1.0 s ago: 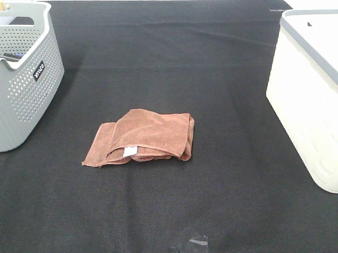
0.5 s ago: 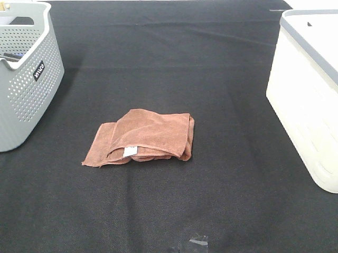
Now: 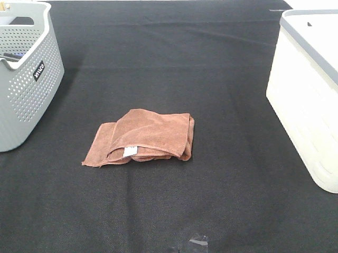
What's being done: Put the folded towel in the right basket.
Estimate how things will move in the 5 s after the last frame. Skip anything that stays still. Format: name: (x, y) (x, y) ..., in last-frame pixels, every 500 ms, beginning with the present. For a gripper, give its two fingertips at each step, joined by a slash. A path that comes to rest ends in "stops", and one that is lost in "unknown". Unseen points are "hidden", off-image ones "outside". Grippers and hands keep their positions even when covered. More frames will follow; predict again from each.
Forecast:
black robot gripper: outside outside outside outside outside outside outside outside (206, 74)/(257, 87) (194, 98)/(241, 112) (182, 114)/(224, 129)

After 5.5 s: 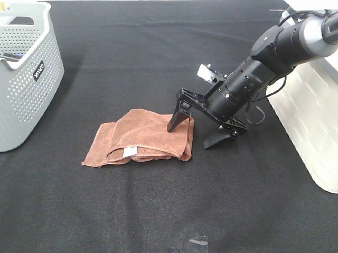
folded brown towel: (143, 138) (134, 139) (140, 107) (168, 31) hidden hidden hidden hidden hidden hidden hidden
black robot gripper: (169, 131)/(205, 148) (147, 138)/(173, 149) (145, 107)/(163, 114) (172, 24)/(187, 32) outside outside outside outside outside outside outside

